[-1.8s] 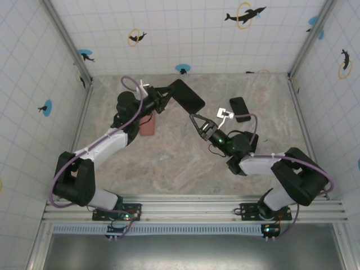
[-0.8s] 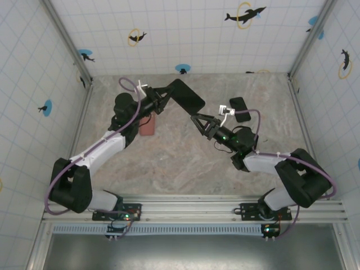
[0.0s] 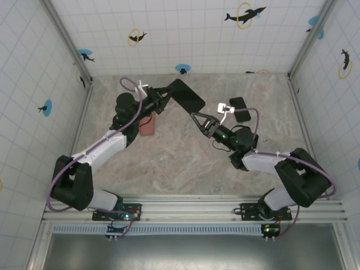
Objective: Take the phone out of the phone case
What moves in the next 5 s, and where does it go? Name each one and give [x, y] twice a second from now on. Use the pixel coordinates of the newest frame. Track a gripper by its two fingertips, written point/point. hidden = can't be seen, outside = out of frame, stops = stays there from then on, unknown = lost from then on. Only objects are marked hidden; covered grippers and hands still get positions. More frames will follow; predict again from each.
black phone with purple edges: [186, 96] [185, 96] [187, 97] [186, 103] [183, 111] stops
black phone case with camera cutout: [186, 96] [185, 96] [187, 97] [186, 103] [183, 111] stops
robot's left gripper: [174, 89]/[174, 88] [173, 88]/[173, 87] [176, 90]/[176, 89] [179, 91]/[179, 91] [179, 100]/[179, 101] stops
robot's right gripper: [192, 113]/[192, 113] [190, 114]/[191, 114] [192, 116]/[194, 115] [197, 123]/[201, 116] [192, 128]/[193, 123] [191, 130]/[191, 127] [191, 133]/[191, 130] [191, 134]/[190, 130] [191, 133]/[191, 131] stops

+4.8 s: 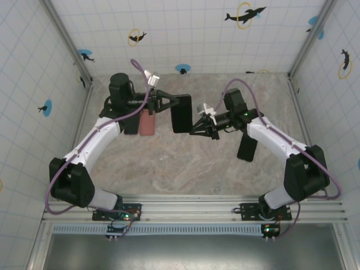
black phone with purple edges: [182, 114] [182, 113] [183, 113] [184, 112] [187, 111] [190, 109] [193, 107] [197, 106] [201, 105] [203, 103] [205, 101]
black phone case with camera cutout: [182, 114] [182, 113] [183, 113] [184, 112] [187, 111] [190, 109] [193, 108] [197, 106] [201, 105] [203, 103] [205, 101]
robot's left gripper: [179, 101]/[179, 102] [181, 102]/[181, 102] [182, 101]/[182, 102] [180, 97]/[181, 96] [183, 94]/[183, 93] [183, 95]/[183, 94] [183, 104]/[184, 96] [182, 109]/[185, 99] [193, 120]/[195, 112] [199, 117]/[200, 109] [202, 109]/[202, 106]
robot's right gripper: [189, 133]/[189, 132] [189, 132]/[189, 130] [190, 128]/[190, 124] [193, 123]/[194, 120] [194, 119]/[195, 119] [196, 116]/[196, 116] [200, 119]/[200, 119] [203, 114]/[203, 115] [205, 111]/[205, 112] [206, 110]/[206, 110] [206, 109]/[207, 109]

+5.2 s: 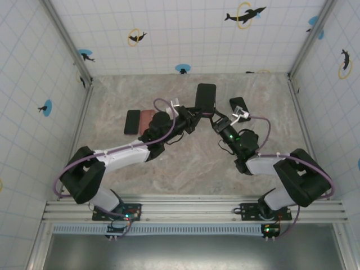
black phone with purple edges: [205, 100] [205, 102] [202, 104] [200, 103] [201, 101] [208, 102] [194, 103] [176, 117] [171, 121] stops
black phone case with camera cutout: [205, 101] [205, 103] [202, 105] [199, 105] [200, 102] [207, 96] [209, 97] [203, 112] [198, 120] [197, 122] [195, 123]
robot's left gripper: [205, 109]/[205, 108] [204, 111]/[205, 110] [201, 115]/[201, 114] [201, 114]/[201, 112] [204, 112]/[204, 111] [211, 113]/[211, 112] [198, 113]/[198, 111] [174, 129]/[174, 128] [171, 132]/[171, 131] [169, 128]/[170, 127] [169, 128]/[169, 126]
robot's right gripper: [208, 109]/[208, 109] [210, 113]/[210, 113] [211, 113]/[211, 113] [204, 113]/[204, 113] [205, 110]/[206, 110] [210, 104]/[210, 104] [215, 103]/[215, 103] [208, 120]/[209, 121] [203, 126]/[204, 127] [202, 128]/[202, 129] [200, 128]/[201, 129]

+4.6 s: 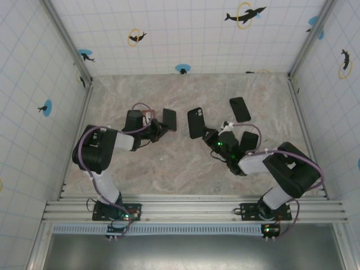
black phone case with camera cutout: [196, 123] [195, 123] [194, 124] [193, 125] [190, 123] [187, 120] [182, 121] stops
robot's left gripper: [170, 128]/[170, 127] [169, 128]/[169, 126] [167, 132]/[168, 128] [164, 134]/[166, 127] [161, 135]/[164, 128] [158, 136]/[162, 127] [157, 131]/[162, 122] [157, 131]/[162, 122] [159, 131]/[163, 121] [173, 129]/[177, 117] [179, 127]/[184, 114]
robot's right gripper: [202, 129]/[202, 129] [200, 129]/[200, 129] [199, 129]/[200, 129] [199, 131]/[199, 131] [197, 132]/[197, 132] [192, 125]/[192, 126] [186, 126]/[187, 126] [184, 125]/[190, 129] [198, 114]/[213, 118] [233, 116]/[252, 117] [234, 111]/[252, 109]

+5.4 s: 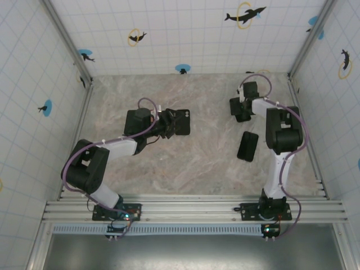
black phone in a dark case: [240, 109] [242, 110] [242, 111] [240, 115] [220, 120] [210, 122] [208, 124] [208, 117] [206, 100] [206, 94] [208, 93]
robot's left gripper: [179, 126]/[184, 114] [180, 126]/[184, 114] [180, 125]/[184, 113] [181, 120]/[186, 108] [195, 111]/[202, 103] [200, 112]/[205, 108] [204, 113]/[205, 112] [204, 110]/[205, 109] [196, 87]/[197, 86] [196, 86]/[197, 85] [198, 85]/[198, 83]
robot's right gripper: [233, 109]/[249, 108] [235, 113]/[250, 111] [236, 114]/[249, 113] [233, 116]/[245, 118] [214, 122]/[225, 122] [205, 126]/[215, 125] [202, 127]/[213, 126] [206, 125]/[218, 123] [211, 125]/[215, 126] [214, 113]/[214, 114] [211, 111]/[211, 112]

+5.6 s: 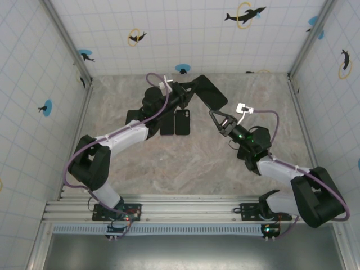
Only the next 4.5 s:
black phone in a dark case: [209, 93] [211, 96] [207, 96] [192, 105] [188, 111] [186, 113] stops
robot's left gripper: [199, 85]/[199, 83] [198, 85]/[198, 84] [199, 86]/[200, 85] [189, 92]/[190, 92] [185, 99]/[185, 99] [185, 101]/[185, 101] stops
robot's right gripper: [211, 111]/[211, 111] [211, 112]/[211, 112] [213, 117]/[218, 114] [207, 126]/[211, 119] [196, 136]/[197, 129] [193, 136]/[193, 132] stops

